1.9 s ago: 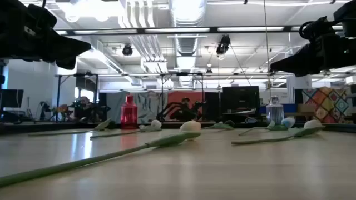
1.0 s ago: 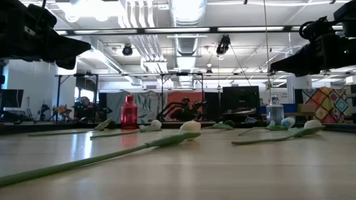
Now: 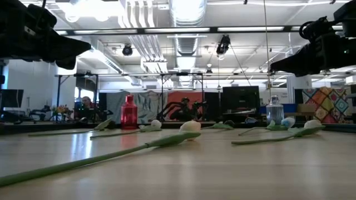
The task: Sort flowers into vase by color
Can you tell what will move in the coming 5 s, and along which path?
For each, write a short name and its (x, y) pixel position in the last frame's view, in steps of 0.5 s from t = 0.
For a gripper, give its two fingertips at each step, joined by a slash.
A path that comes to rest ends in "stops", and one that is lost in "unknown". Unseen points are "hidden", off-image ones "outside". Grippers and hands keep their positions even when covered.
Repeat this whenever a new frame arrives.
pale blue-white tulip: (270, 127) (270, 127) (270, 127) (270, 127) (270, 127) (270, 127) (269, 127) (260, 111) (257, 84) (264, 48) (271, 31)
cream tulip: (283, 134) (283, 134) (283, 134) (283, 134) (283, 134) (278, 134) (270, 123) (271, 129) (272, 135) stops
robot's right gripper: (272, 73)/(272, 73) (270, 59)/(269, 59) (265, 70)/(265, 70) (260, 85)/(261, 86) (263, 110)/(266, 111) (257, 122)/(266, 127) (263, 129)/(268, 132) (261, 122)/(261, 122) (238, 70)/(238, 70) (252, 27)/(253, 27) (271, 26)/(272, 26)

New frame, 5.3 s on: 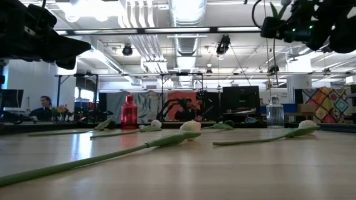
pale blue-white tulip: (276, 37) (274, 39) (271, 40) (264, 43) (258, 47) (263, 53) (267, 60) (267, 62) (266, 64) (264, 65) (262, 68)
robot's right gripper: (273, 31)/(273, 31) (271, 35)/(271, 35) (266, 35)/(267, 35) (250, 34)/(250, 34) (255, 44)/(255, 44) (260, 49)/(260, 49) (263, 57)/(264, 57) (266, 58)/(268, 57) (264, 60)/(271, 56) (260, 60)/(266, 55) (250, 62)/(253, 60)

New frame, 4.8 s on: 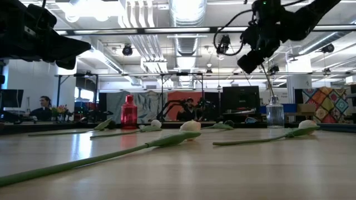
pale blue-white tulip: (262, 67) (262, 70) (264, 74) (267, 78) stops
robot's right gripper: (256, 60)/(260, 56) (250, 58)/(252, 57) (260, 58)/(267, 55) (265, 59)/(274, 55) (271, 57)/(279, 53) (266, 51)/(273, 49) (271, 43)/(275, 42) (267, 60)/(267, 60) (240, 61)/(240, 61) (229, 71)/(229, 71) (217, 81)/(217, 81)

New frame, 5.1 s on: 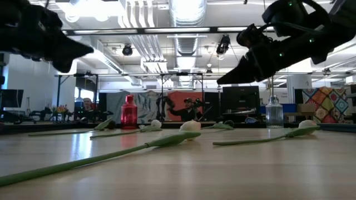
black tulip: (78, 129) (78, 129) (78, 129) (78, 129) (79, 129) (78, 125) (104, 87) (130, 52) (134, 54) (133, 51) (130, 52)
robot's left gripper: (93, 53)/(93, 53) (93, 94)/(93, 94) (93, 107)/(97, 106) (94, 121)/(100, 121) (101, 130)/(107, 130) (94, 126)/(95, 126) (116, 81)/(117, 81) (136, 37)/(136, 37) (139, 40)/(139, 40) (135, 34)/(135, 34) (132, 37)/(132, 37)
robot's right gripper: (217, 83)/(217, 83) (216, 93)/(216, 93) (216, 92)/(216, 92) (216, 93)/(216, 93) (216, 92)/(216, 92) (212, 86)/(212, 86) (211, 84)/(211, 84) (208, 79)/(208, 79) (199, 65)/(199, 65) (197, 61)/(197, 61) (197, 61)/(197, 61)

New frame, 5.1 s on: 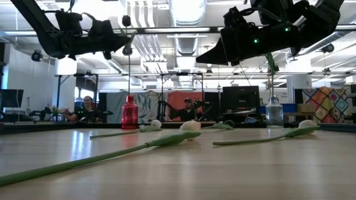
black tulip: (129, 53) (130, 63) (130, 75) (127, 78) (122, 79) (125, 78) stops
robot's left gripper: (131, 39)/(131, 39) (133, 50)/(133, 50) (132, 61)/(133, 59) (127, 65)/(129, 64) (116, 72)/(118, 71) (117, 73)/(117, 71) (116, 78)/(116, 77) (118, 77)/(118, 77) (121, 79)/(121, 79) (121, 80)/(121, 80) (122, 82)/(122, 82)
robot's right gripper: (197, 61)/(197, 61) (197, 61)/(197, 61) (197, 62)/(197, 62) (194, 67)/(194, 67) (193, 69)/(193, 69) (207, 69)/(207, 69) (230, 90)/(230, 90) (263, 99)/(263, 99) (293, 92)/(299, 92) (291, 108)/(316, 111) (293, 134)/(312, 137)

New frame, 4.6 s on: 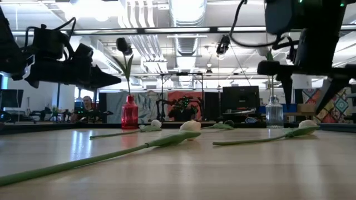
cream tulip: (272, 135) (274, 135) (266, 115) (257, 69) (253, 42) (250, 36) (249, 35) (252, 54) (254, 60) stops
robot's right gripper: (292, 112)/(317, 115) (294, 136)/(310, 138) (273, 116)/(273, 116) (234, 42)/(234, 42) (214, 26)/(214, 26) (235, 8)/(235, 8) (240, 22)/(240, 22) (244, 42)/(244, 42) (245, 49)/(245, 49) stops

